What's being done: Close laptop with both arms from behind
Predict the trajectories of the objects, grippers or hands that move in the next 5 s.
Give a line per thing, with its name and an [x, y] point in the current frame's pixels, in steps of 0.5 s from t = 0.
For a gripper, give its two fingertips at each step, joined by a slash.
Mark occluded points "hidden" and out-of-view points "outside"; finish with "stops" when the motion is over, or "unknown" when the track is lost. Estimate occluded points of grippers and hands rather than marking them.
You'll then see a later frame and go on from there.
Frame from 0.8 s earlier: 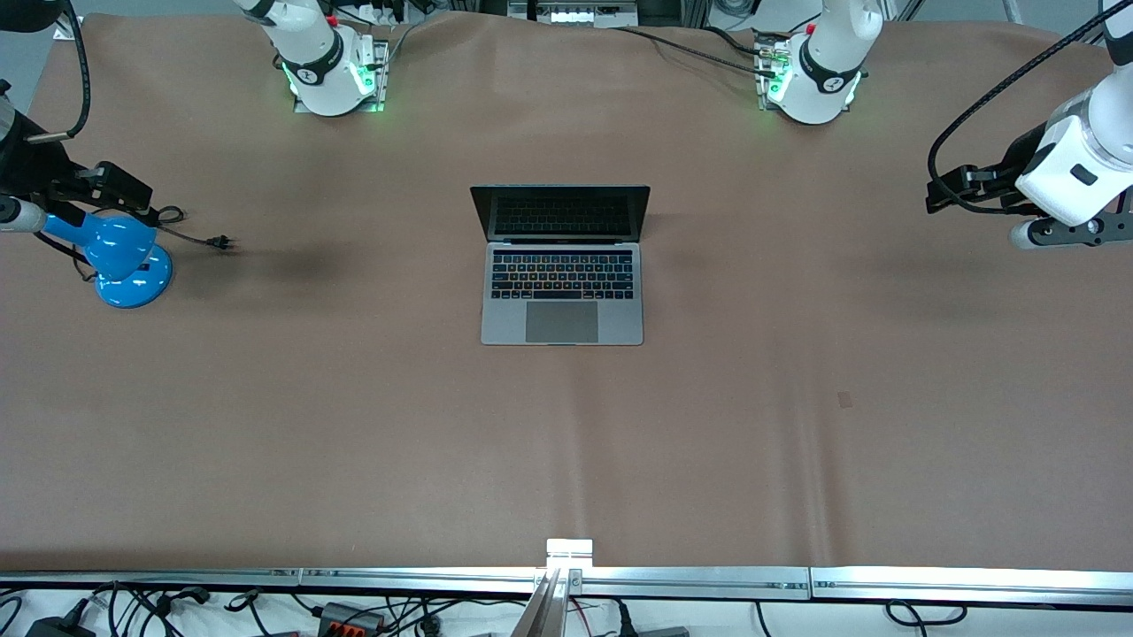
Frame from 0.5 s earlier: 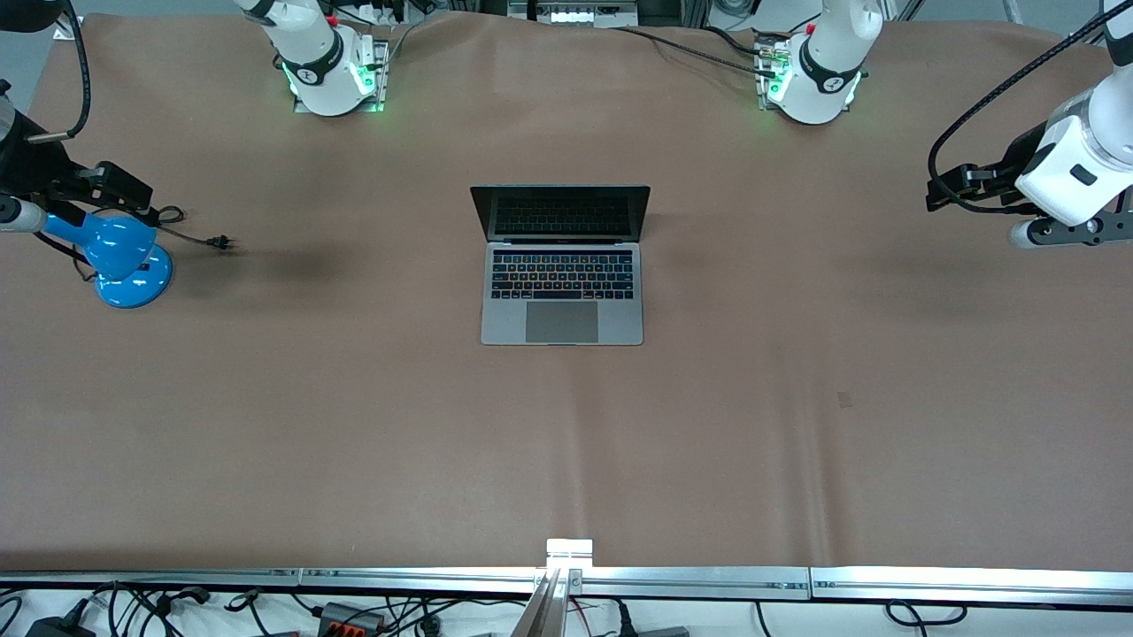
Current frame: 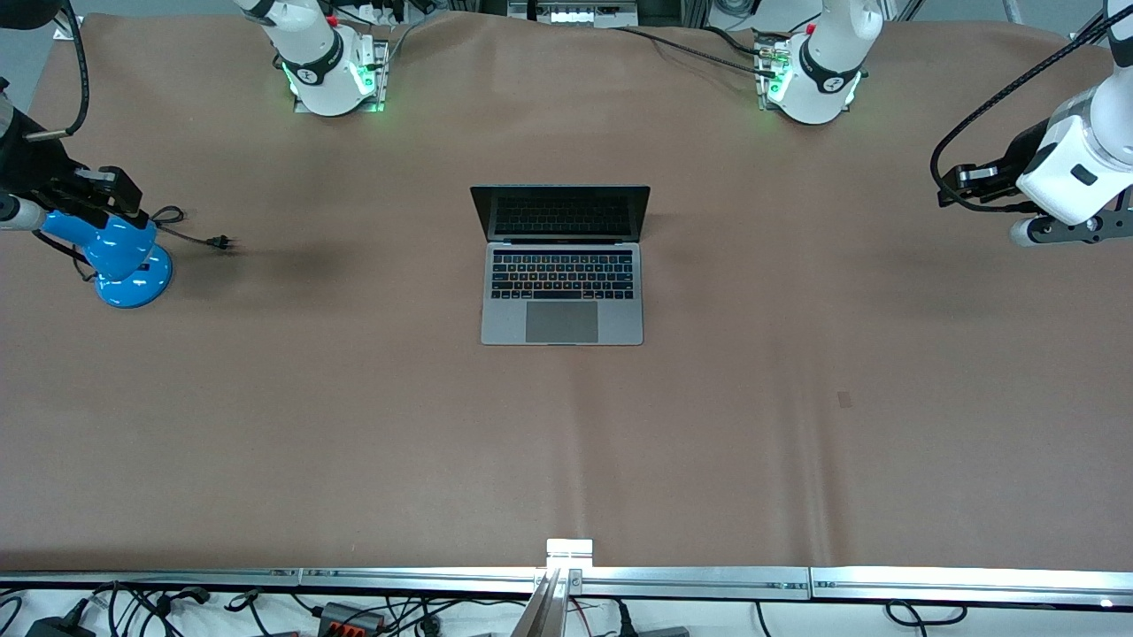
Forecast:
silver laptop: [561, 265] [561, 265] [561, 265] [561, 265] [561, 265] [561, 265] [561, 266] [561, 268] [561, 271] [561, 278] [561, 290]
robot's left gripper: [938, 199]/[977, 196] [954, 196]/[954, 196] [848, 187]/[849, 188] [665, 158]/[666, 158] [678, 165]/[679, 165] [679, 165]/[679, 165] [679, 165]/[679, 165] [654, 174]/[654, 174] [633, 183]/[634, 183] [623, 199]/[624, 199] [624, 241]/[624, 241]
robot's right gripper: [105, 223]/[144, 223] [134, 215]/[135, 215] [180, 209]/[180, 209] [355, 195]/[356, 195] [350, 187]/[351, 187] [408, 157]/[409, 157] [457, 151]/[457, 151] [476, 155]/[476, 155] [495, 176]/[495, 176] [495, 207]/[495, 207] [488, 245]/[489, 244]

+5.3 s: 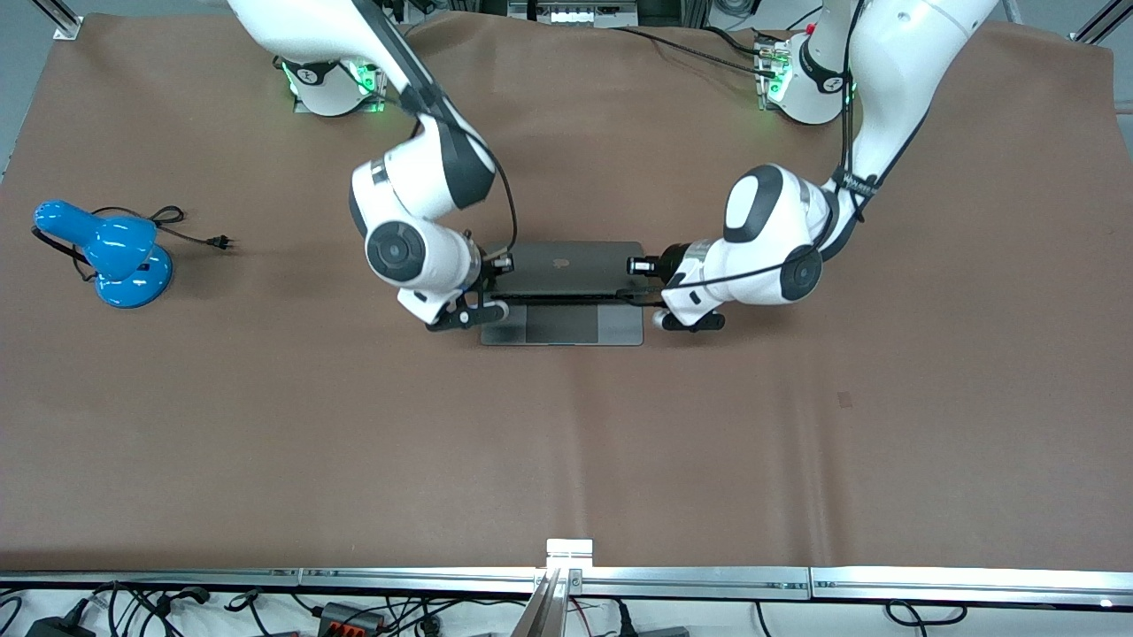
robot's left gripper: [625, 266]/[626, 266] [619, 284]/[619, 284] [617, 291]/[617, 292] [627, 297]/[627, 297] [737, 266]/[740, 266] [899, 245]/[939, 244] [956, 212]/[1022, 209] [941, 213]/[1008, 208] [952, 216]/[1016, 208] [957, 232]/[1022, 225] [951, 231]/[1016, 225]
robot's right gripper: [489, 274]/[490, 274] [490, 308]/[490, 308] [491, 313]/[491, 313] [493, 315]/[493, 315] [442, 318]/[442, 318] [352, 306]/[354, 306] [234, 291]/[279, 291] [112, 297]/[178, 302] [54, 305]/[121, 309] [54, 273]/[124, 277] [70, 230]/[140, 234]

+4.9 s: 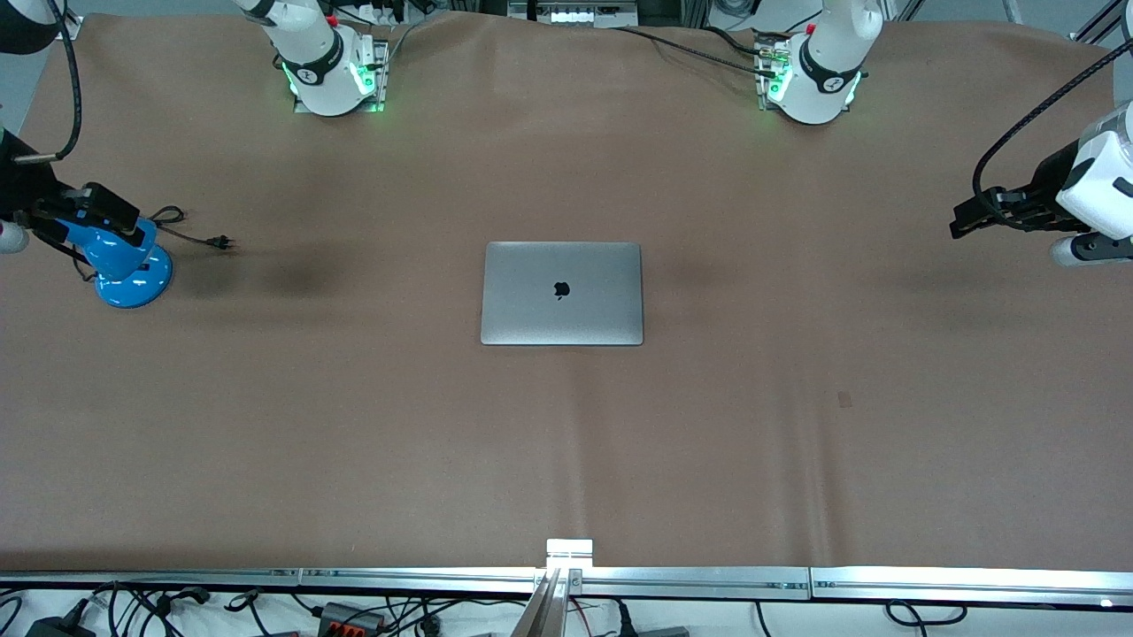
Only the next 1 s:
robot's right gripper: [67, 237]/[138, 241] [71, 218]/[141, 222] [75, 215]/[145, 218]

